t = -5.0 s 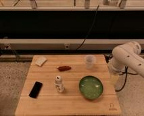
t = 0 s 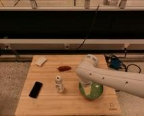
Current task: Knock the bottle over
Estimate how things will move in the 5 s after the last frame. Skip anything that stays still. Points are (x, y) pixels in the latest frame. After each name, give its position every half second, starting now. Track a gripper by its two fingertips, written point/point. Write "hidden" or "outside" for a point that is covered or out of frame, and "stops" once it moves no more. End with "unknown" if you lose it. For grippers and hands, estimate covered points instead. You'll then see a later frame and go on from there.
robot's right gripper: (87, 94)/(80, 77) (84, 95)/(78, 79) (81, 91)/(79, 85) (77, 89)/(76, 87) (73, 90)/(72, 88) (69, 90)/(68, 88) (63, 90)/(63, 89) (60, 91)/(59, 89) (59, 92)/(58, 91) stops

